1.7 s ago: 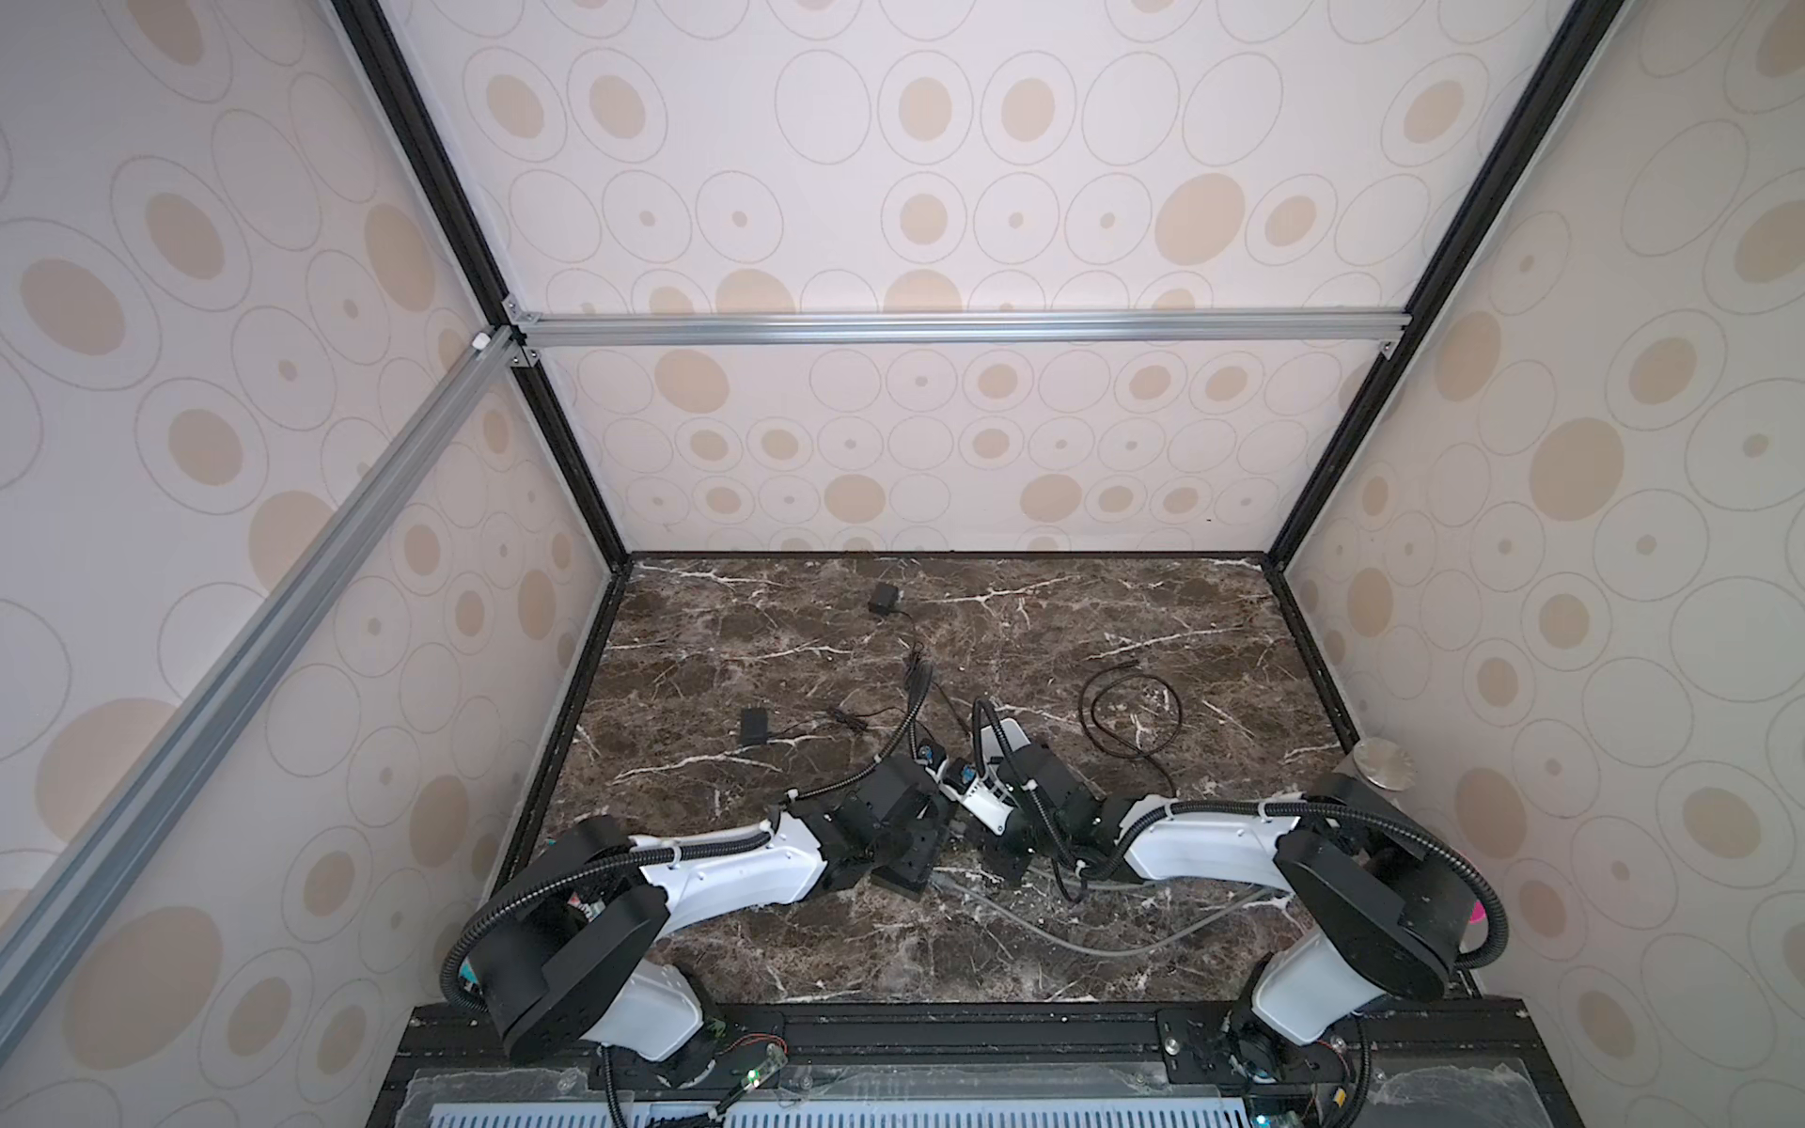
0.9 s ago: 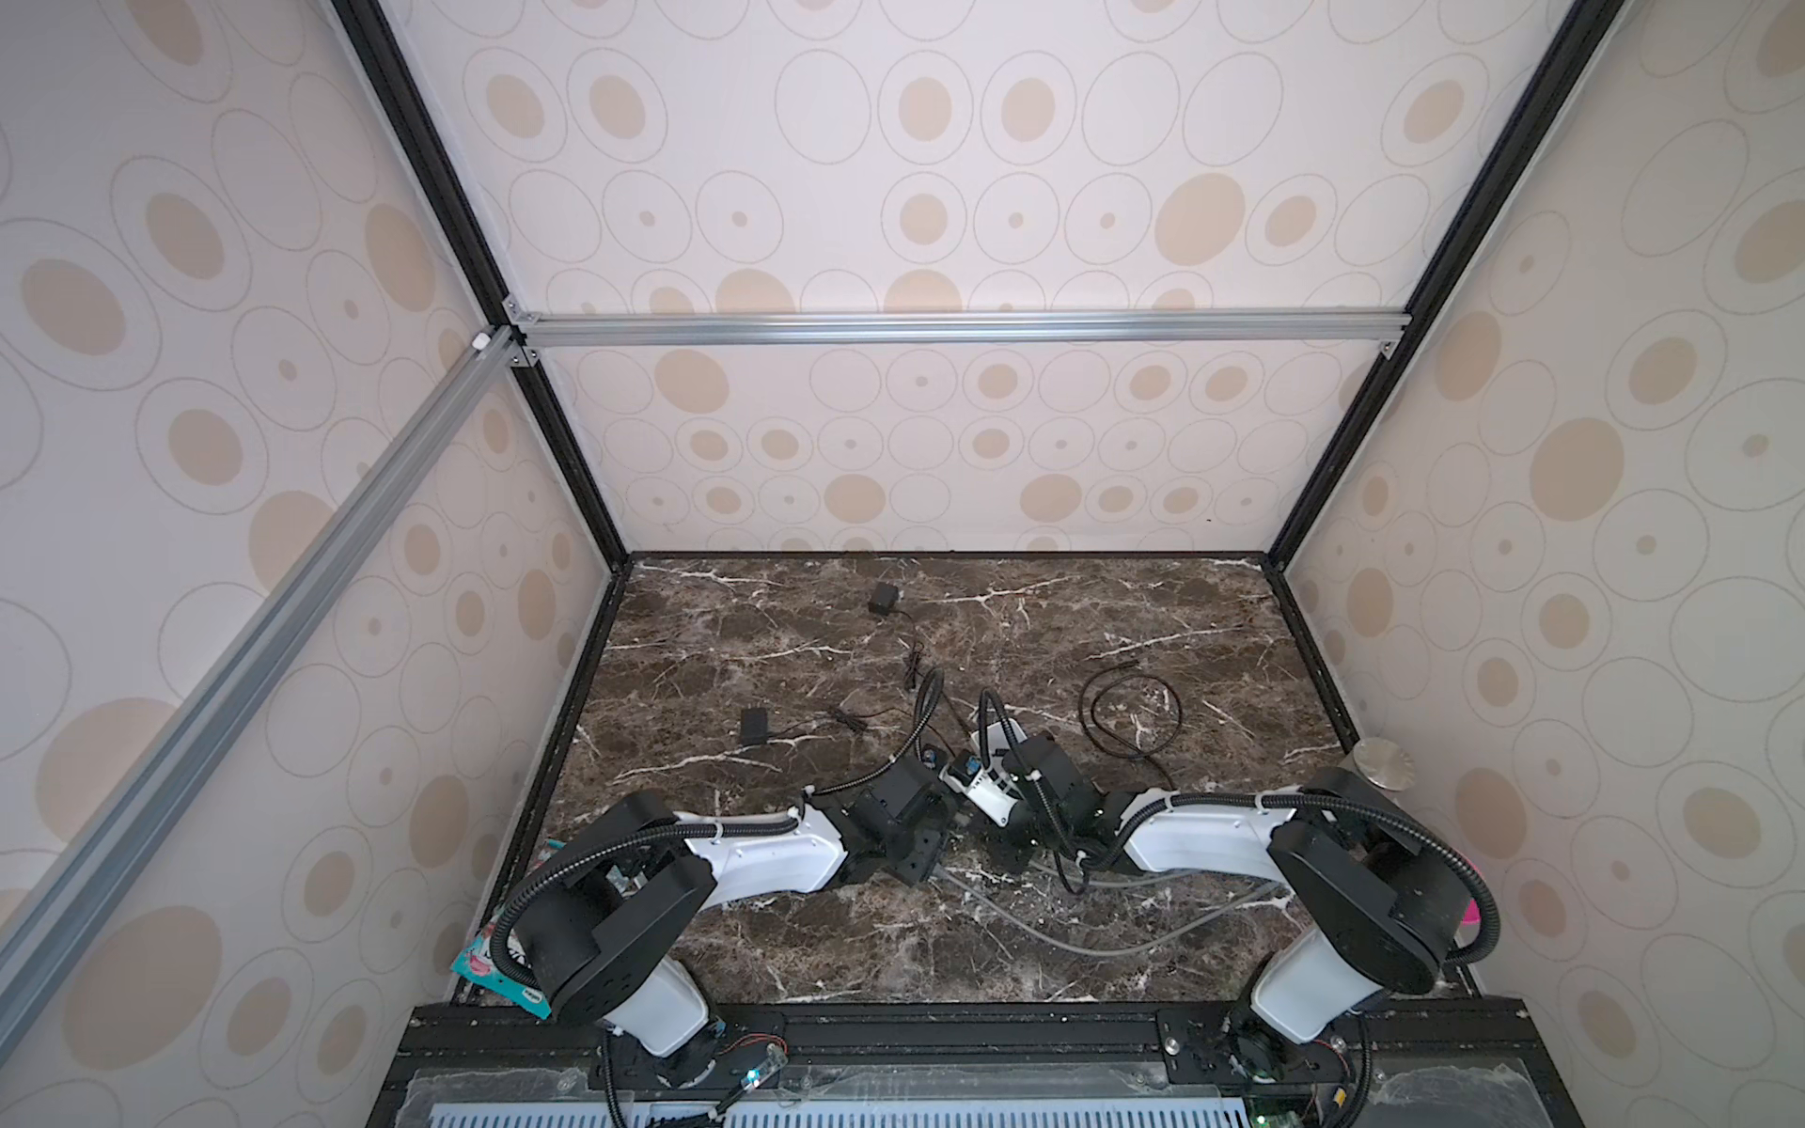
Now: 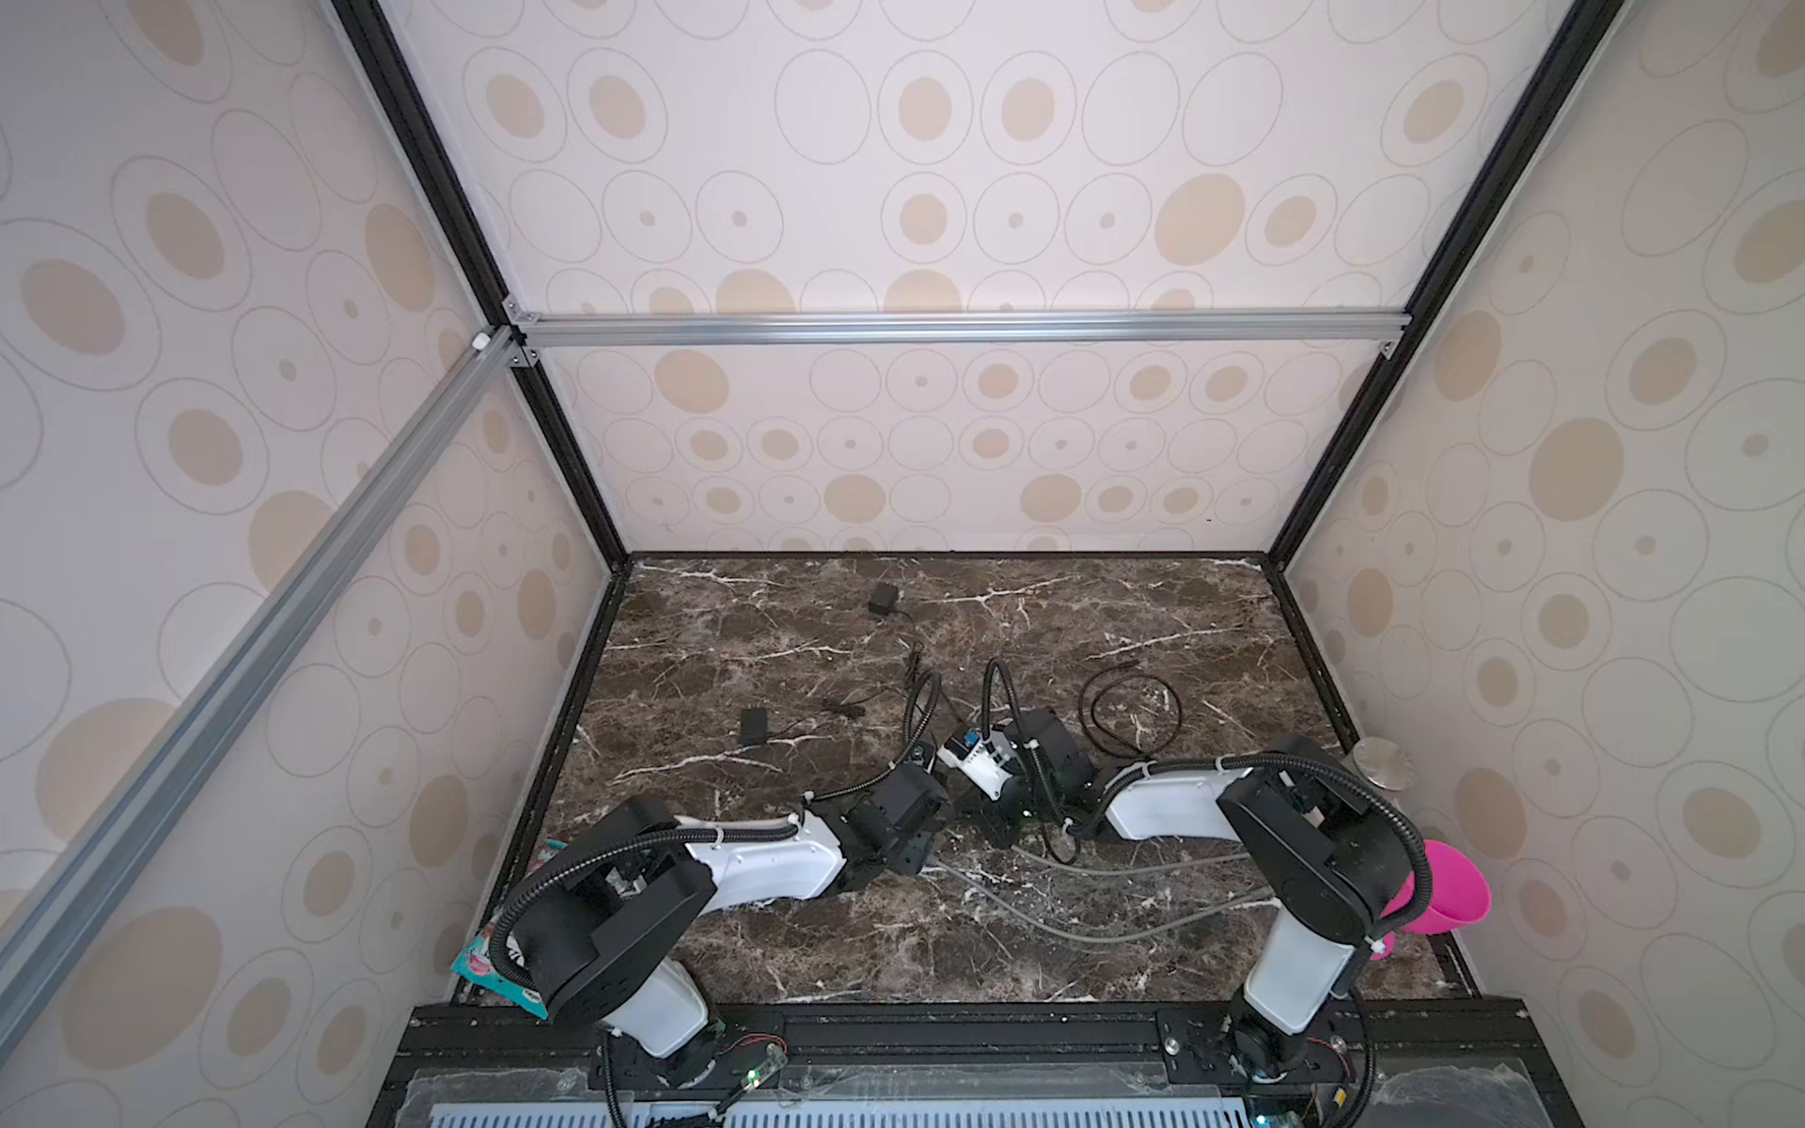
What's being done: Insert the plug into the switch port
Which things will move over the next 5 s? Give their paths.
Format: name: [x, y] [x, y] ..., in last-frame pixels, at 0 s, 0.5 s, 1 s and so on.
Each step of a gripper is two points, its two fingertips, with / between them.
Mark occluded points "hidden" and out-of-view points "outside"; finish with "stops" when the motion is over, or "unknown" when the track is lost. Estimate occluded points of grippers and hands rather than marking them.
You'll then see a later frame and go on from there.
black network switch: [902, 829] [902, 829] [902, 829] [911, 836] [892, 817] [857, 805] [831, 805] stops
grey ethernet cable: [1097, 891] [1097, 891] [1097, 891] [1108, 900] [1076, 880] [1032, 858] [1007, 849] stops
robot's left gripper: [890, 822]/[931, 841] [899, 825]/[941, 840] [896, 824]/[938, 840] [905, 829]/[945, 847] [904, 818]/[945, 837] [825, 796]/[870, 809] [807, 800]/[852, 824] [803, 757]/[864, 789] [826, 704]/[898, 717] [848, 715]/[913, 712] [875, 696]/[939, 688]
robot's right gripper: [949, 811]/[951, 809] [960, 805]/[961, 803] [955, 805]/[957, 803] [945, 801]/[954, 787] [999, 771]/[1013, 759] [1042, 793]/[1062, 781] [1057, 802]/[1079, 791] [1084, 812]/[1108, 802] [1074, 827]/[1104, 824] [1084, 830]/[1148, 825] [1073, 850]/[1137, 838]

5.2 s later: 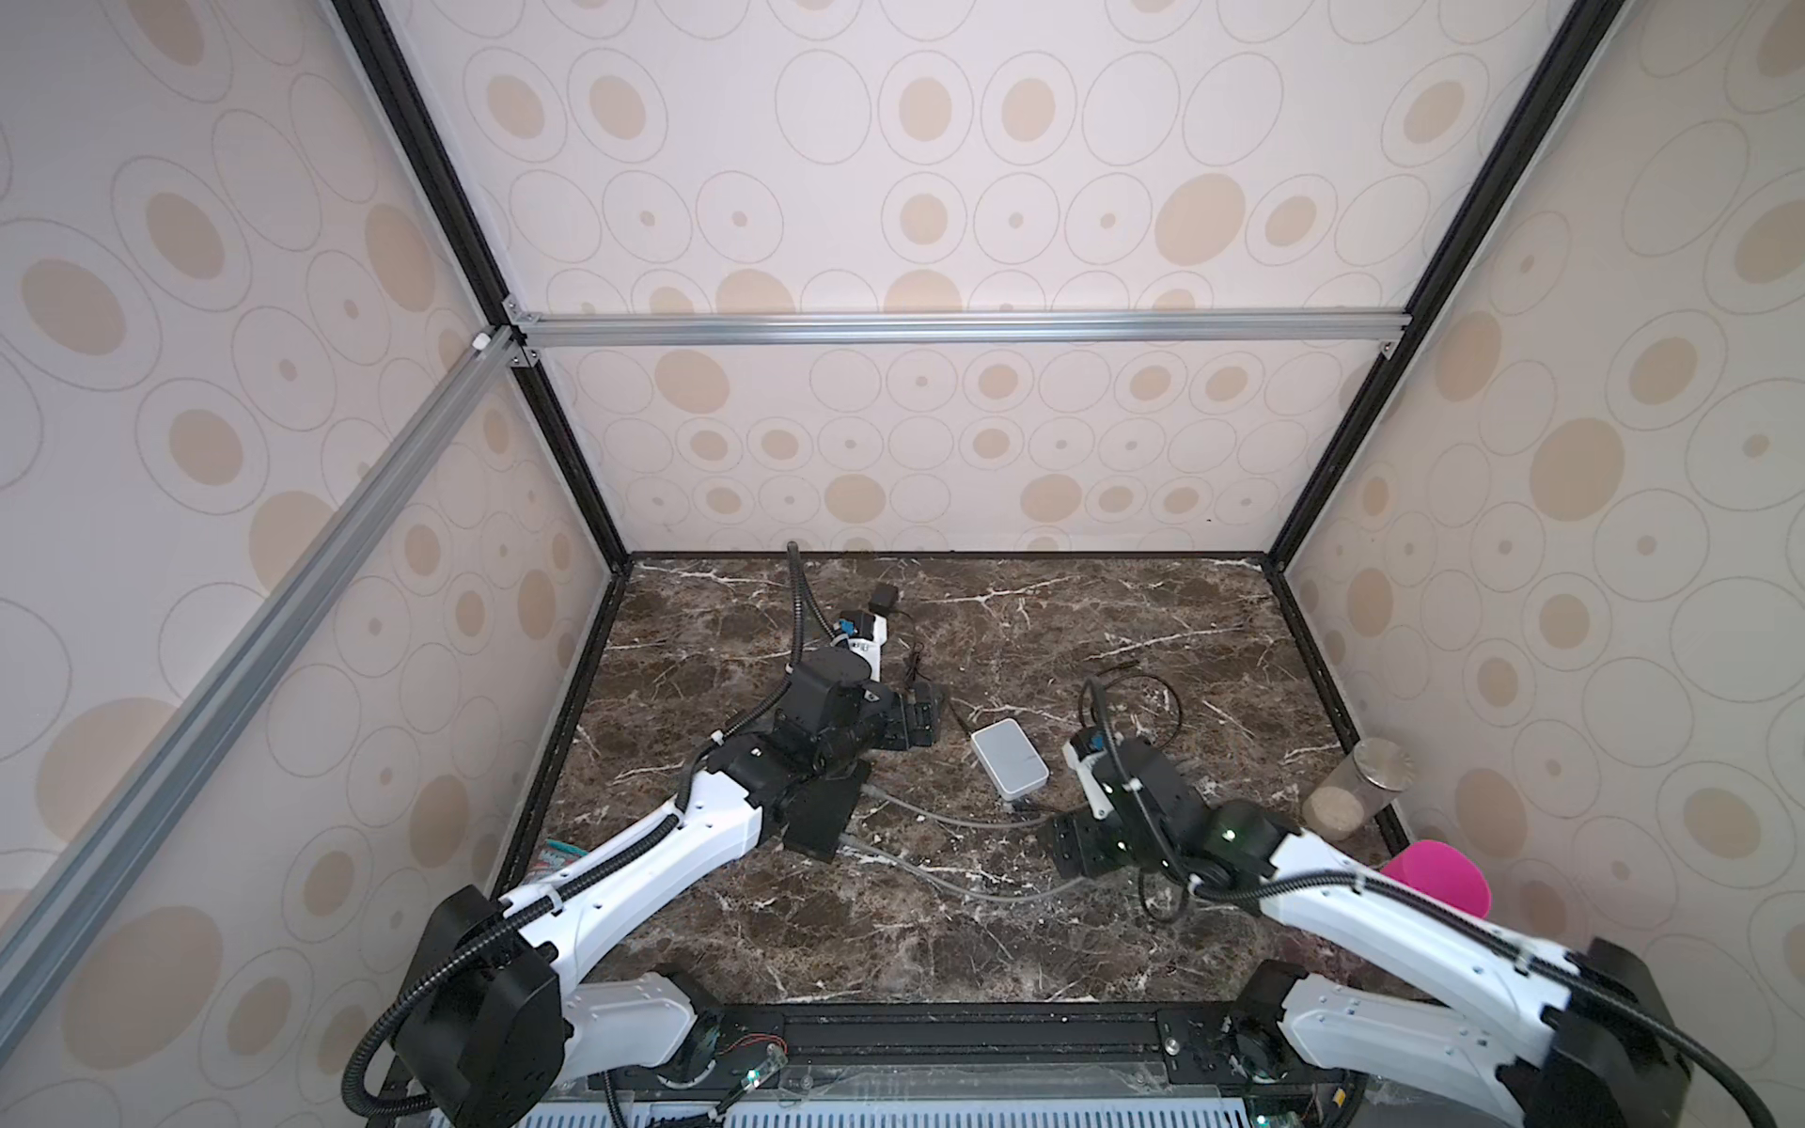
black power adapter: [883, 601] [883, 601] [883, 601] [883, 601] [889, 604] [942, 646] stops
robot's left gripper: [879, 688]/[944, 688] [844, 679]/[913, 695] [841, 713]/[907, 728] [846, 717]/[911, 732] [851, 726]/[915, 739] [935, 789]/[982, 808] [956, 774]/[989, 790] [963, 741]/[989, 752] [954, 742]/[974, 750] [968, 744]/[970, 745] [955, 733]/[955, 733]
robot's right gripper: [1039, 833]/[1090, 815] [948, 710]/[968, 703] [951, 719]/[969, 714] [956, 723]/[957, 723] [968, 686]/[968, 686] [1012, 737]/[1012, 737] [985, 718]/[986, 718] [965, 729]/[965, 729] [964, 729]/[965, 729] [964, 727]/[964, 727] [967, 725]/[986, 728]

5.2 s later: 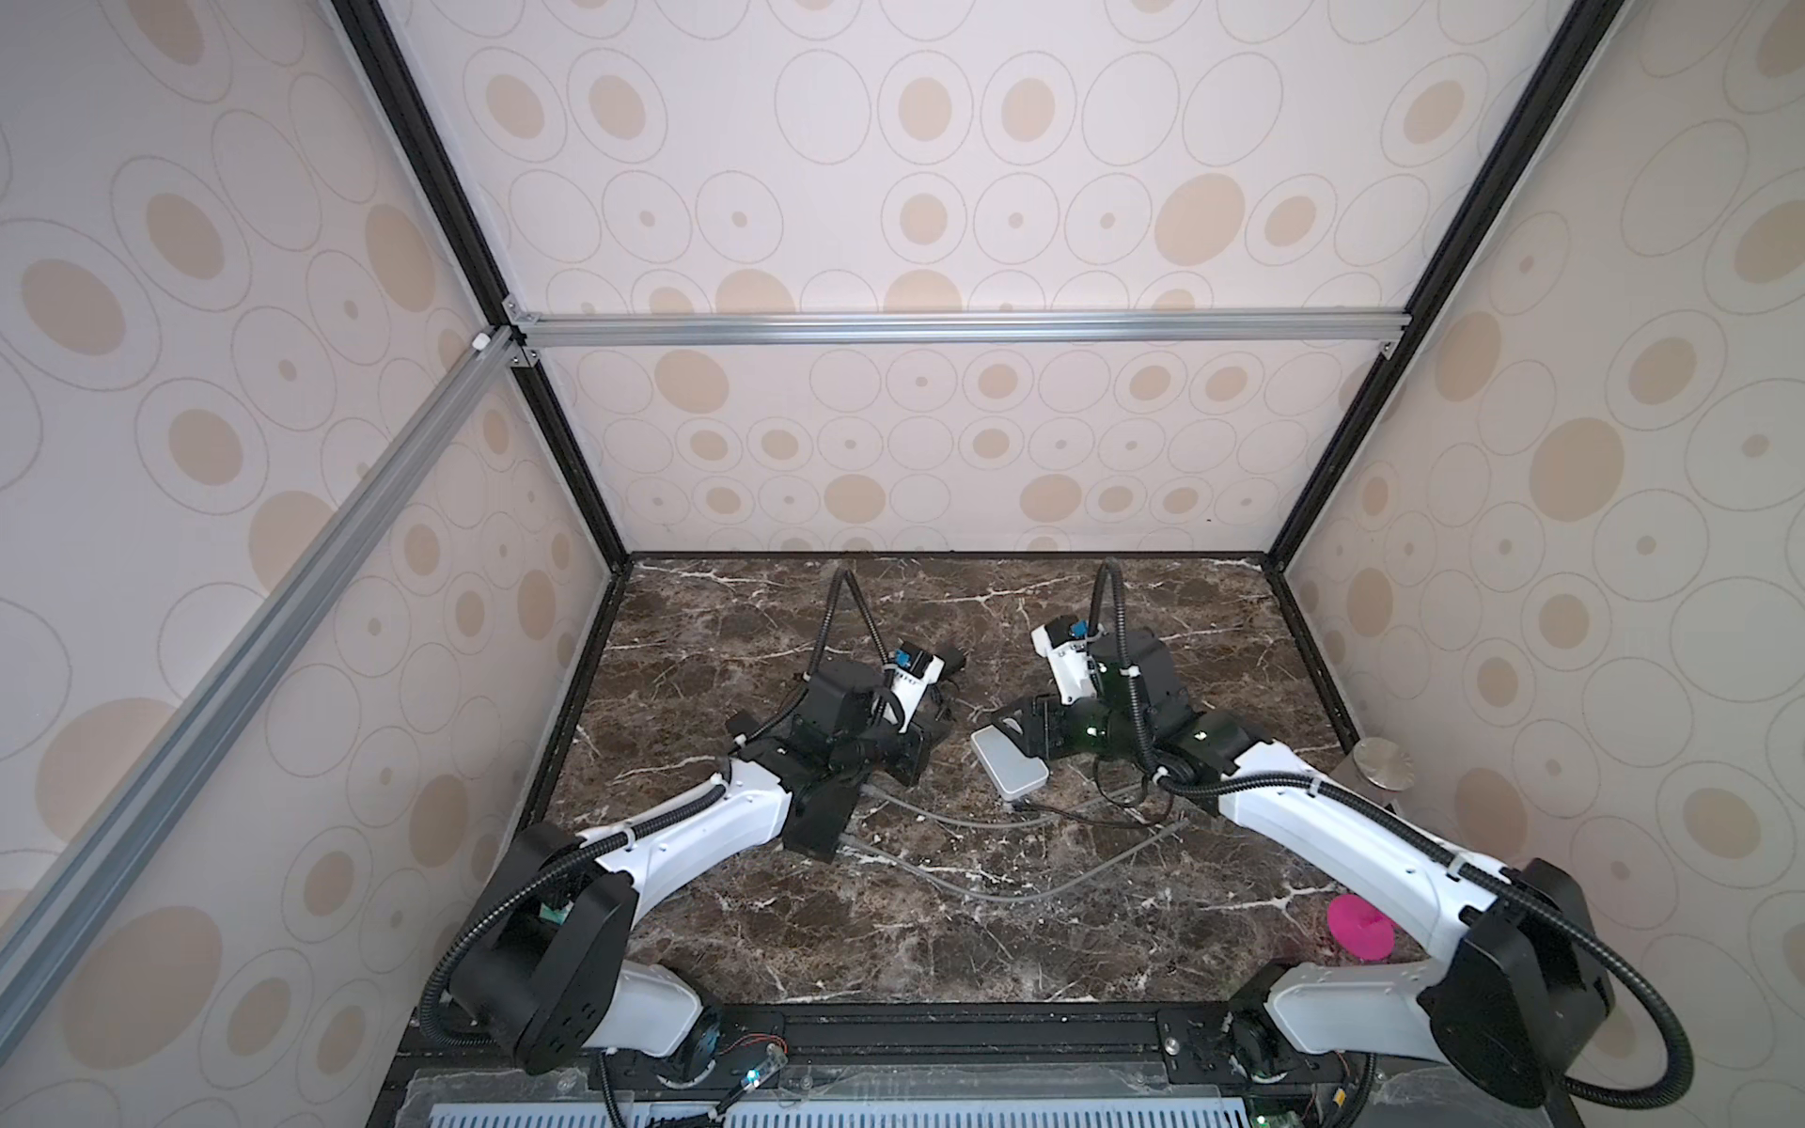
robot's left gripper: [951, 733]/[951, 733] [959, 796]/[959, 796] [954, 814]/[954, 814] [957, 819]/[957, 819] [956, 824]/[956, 824] [956, 825]/[956, 825] [955, 825]/[955, 825] [955, 826]/[955, 826] [948, 816]/[964, 826] [840, 714]/[871, 715] [915, 783]/[950, 784]
robot's right gripper: [993, 718]/[1019, 711] [1015, 756]/[1021, 740] [982, 810]/[982, 784] [974, 793]/[973, 773] [972, 795]/[969, 780] [969, 796]/[965, 781] [964, 797]/[960, 781] [963, 797]/[960, 788] [962, 796]/[961, 796] [993, 724]/[993, 724] [1075, 666]/[1075, 666]

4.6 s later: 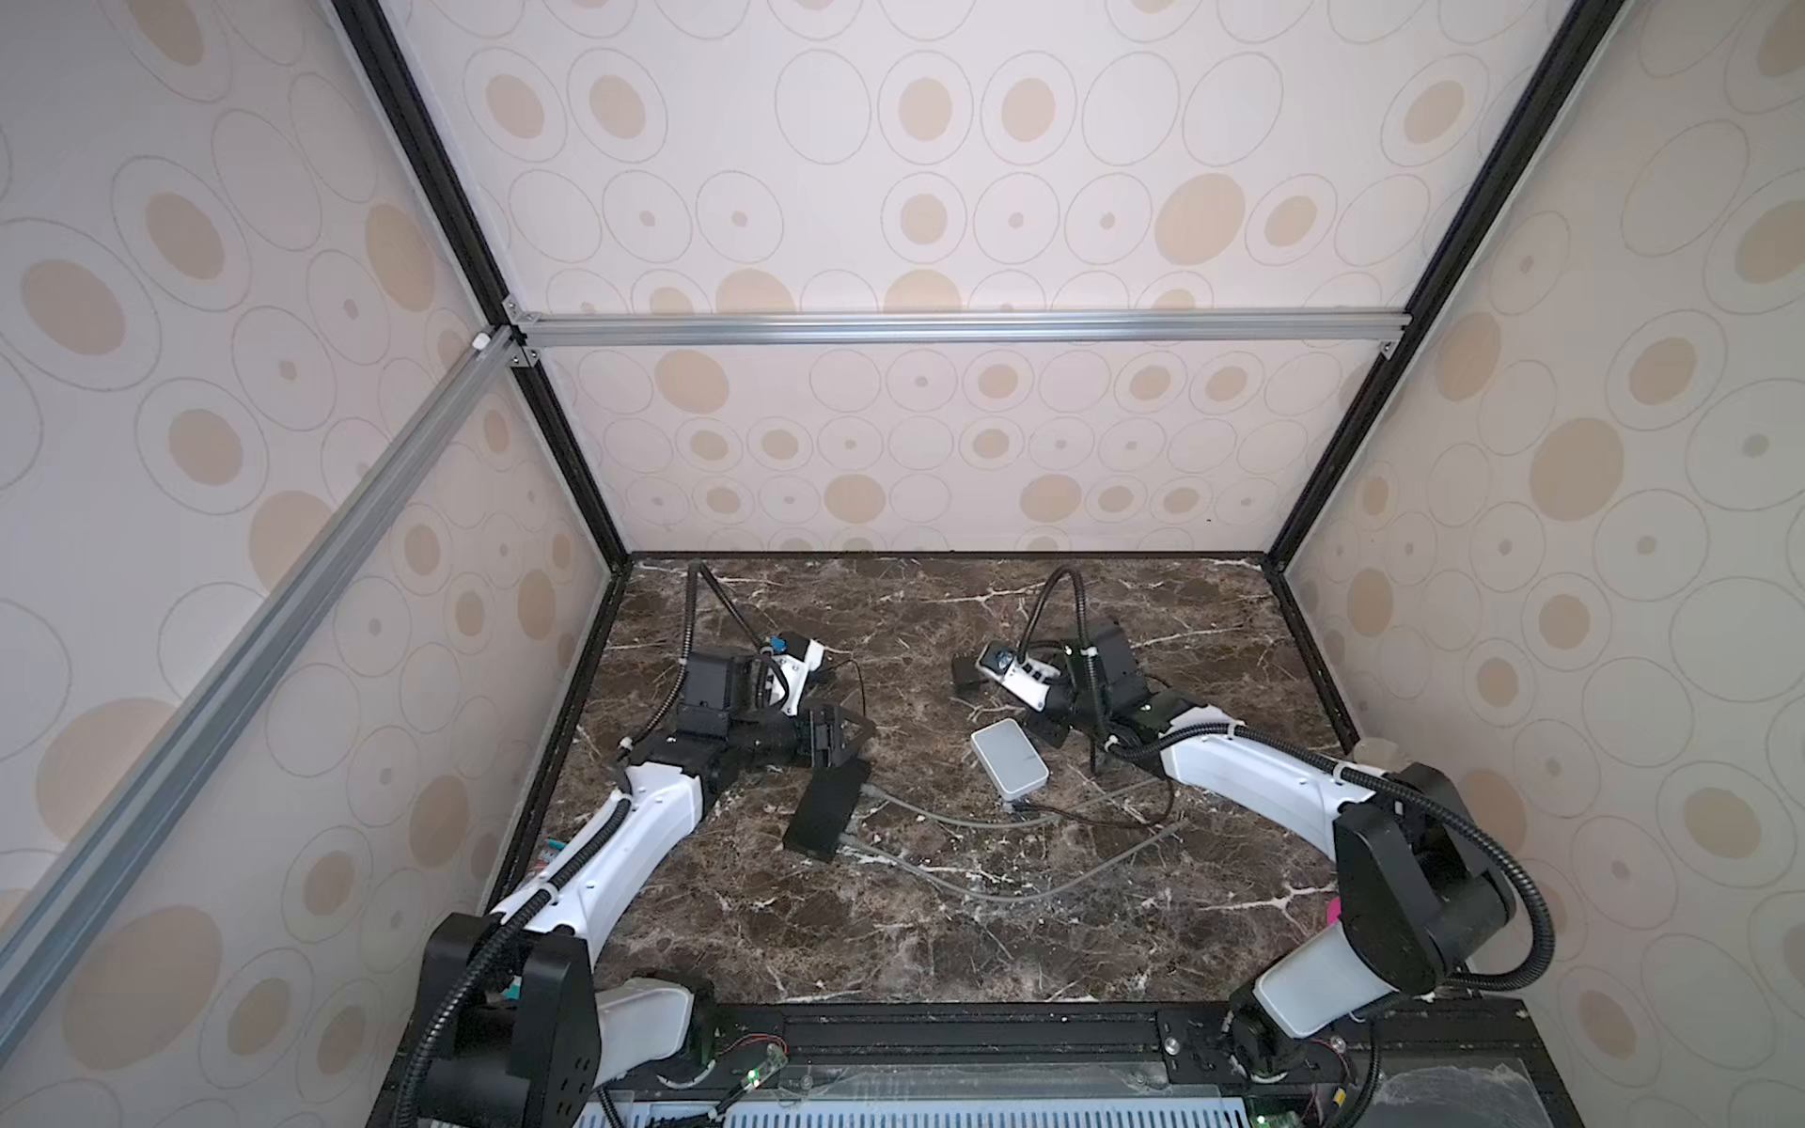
white network switch: [1010, 756] [1010, 756] [989, 759] [956, 765] [934, 767] [934, 767] [937, 766] [940, 760] [937, 754] [925, 750] [919, 747]
robot's left gripper: [841, 730]/[872, 730] [917, 784]/[952, 783] [925, 760]/[959, 760] [914, 790]/[947, 785] [899, 783]/[951, 783] [911, 746]/[956, 788] [924, 750]/[956, 796] [922, 759]/[944, 797] [924, 720]/[915, 764] [941, 718]/[910, 775] [884, 579]/[929, 630]
robot's right gripper: [1011, 688]/[1011, 688] [1073, 682]/[1073, 682] [1047, 720]/[1047, 720] [1037, 772]/[1037, 772] [1023, 753]/[1023, 753] [1043, 761]/[1043, 761] [1053, 763]/[1053, 763] [1051, 763]/[1051, 763] [1046, 766]/[1046, 766] stops

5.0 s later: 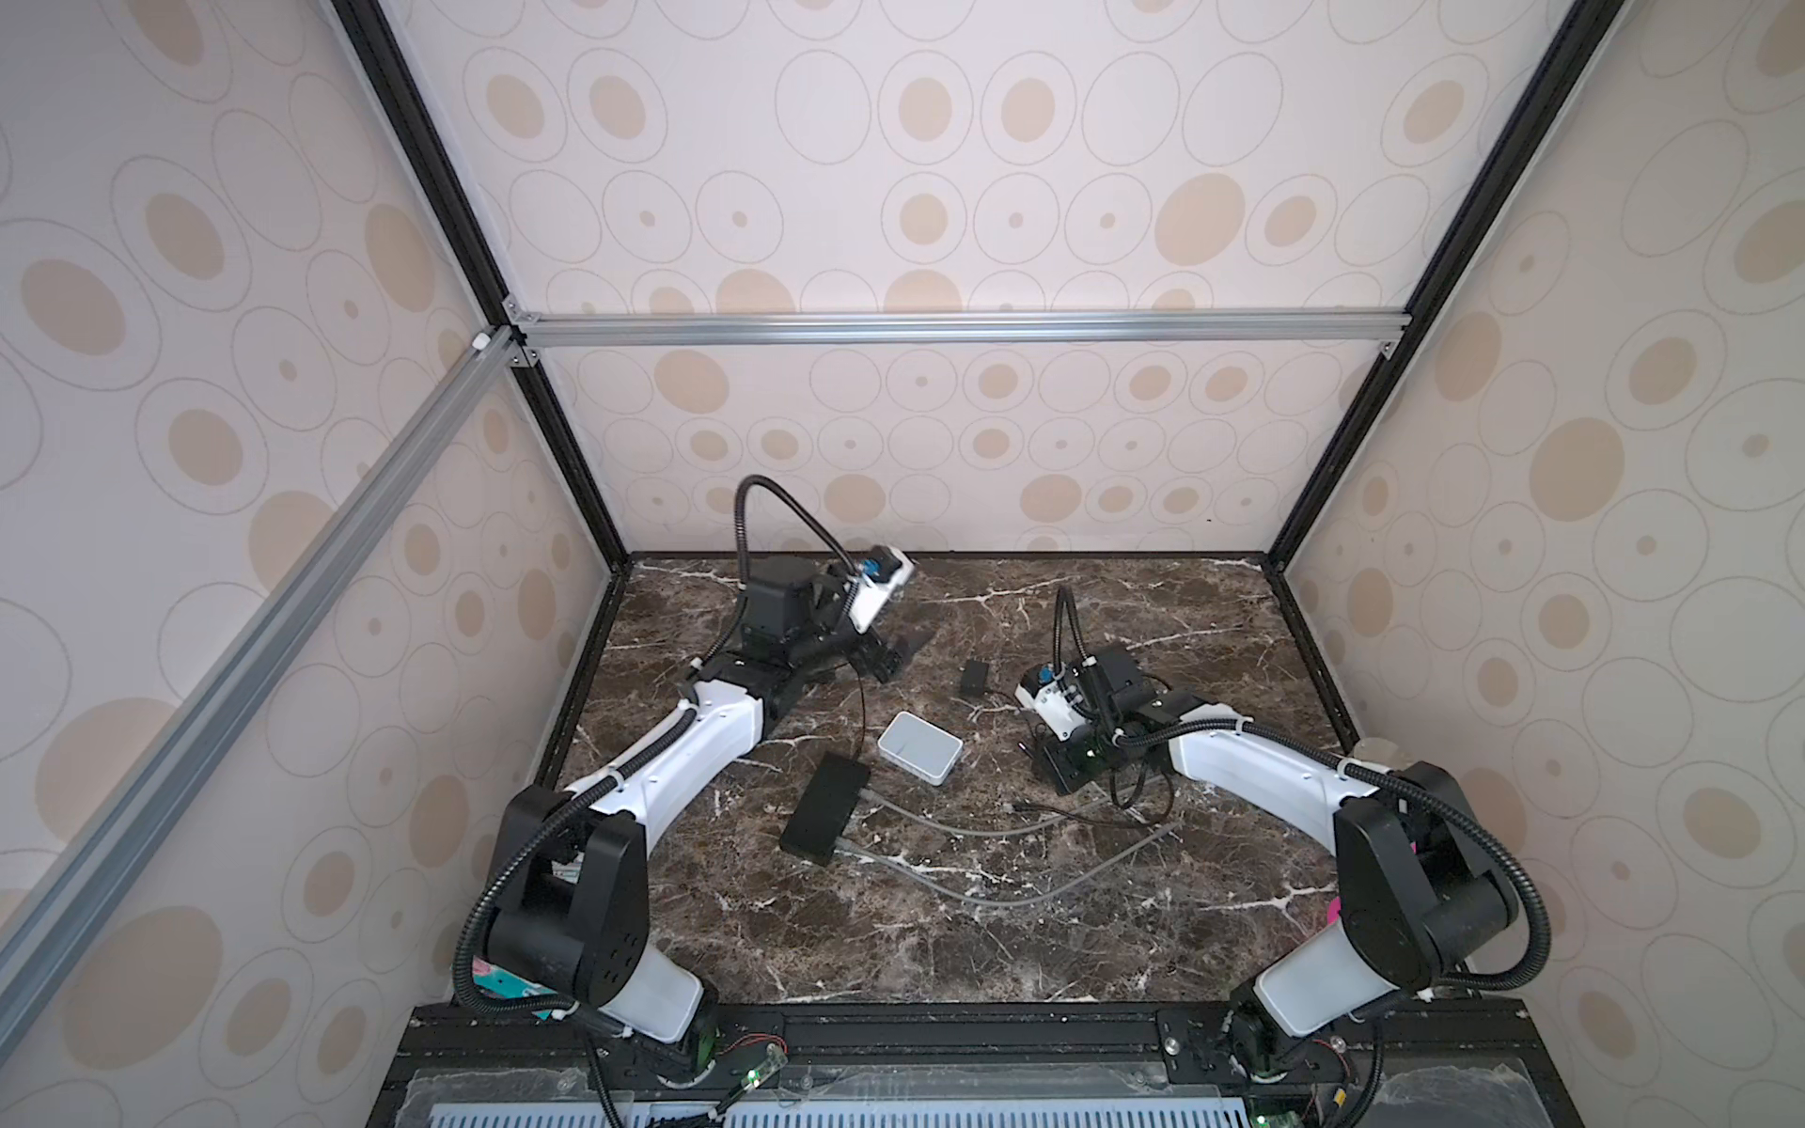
robot's left gripper: [883, 579]/[929, 629] [860, 629]/[910, 630] [857, 646]/[910, 641] [879, 688]/[919, 685] [839, 666]/[887, 672] [915, 649]/[939, 649] [842, 685]/[888, 689] [893, 703]/[928, 707] [883, 722]/[915, 726] [888, 736]/[912, 739] [891, 735]/[912, 738]
robot's right gripper: [1036, 767]/[1036, 767] [1009, 769]/[1009, 769] [994, 781]/[994, 781] [983, 791]/[983, 791] [987, 790]/[987, 790] [995, 791]/[995, 791] [1000, 784]/[1000, 784] [994, 778]/[994, 778] [988, 782]/[988, 782] stops

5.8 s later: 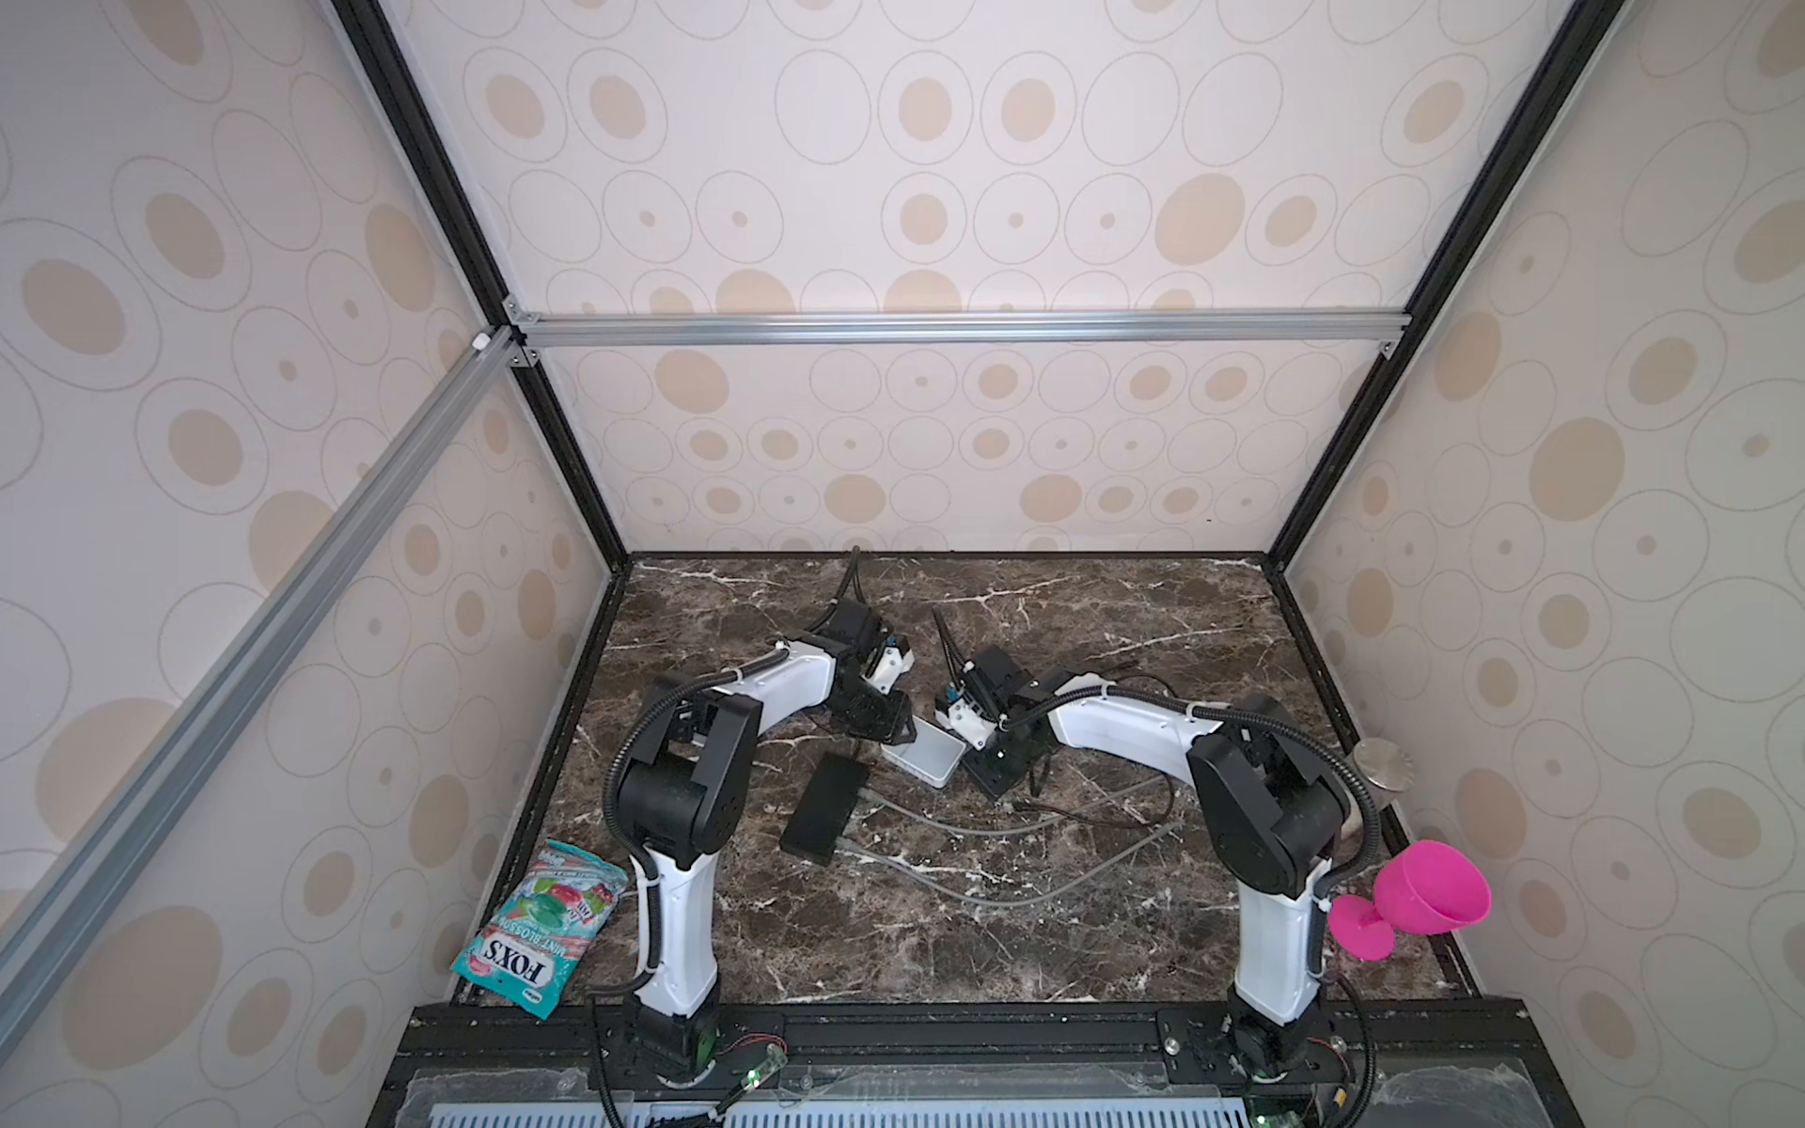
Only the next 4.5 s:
robot's right gripper: [979, 783]/[979, 783] [977, 780]/[977, 780] [975, 782]/[975, 782] [972, 782]/[972, 782] [971, 771]/[971, 771] [970, 768]/[970, 768] [968, 764]/[968, 764] [966, 759]/[966, 759] [959, 755]/[963, 751] [953, 752]/[962, 742]

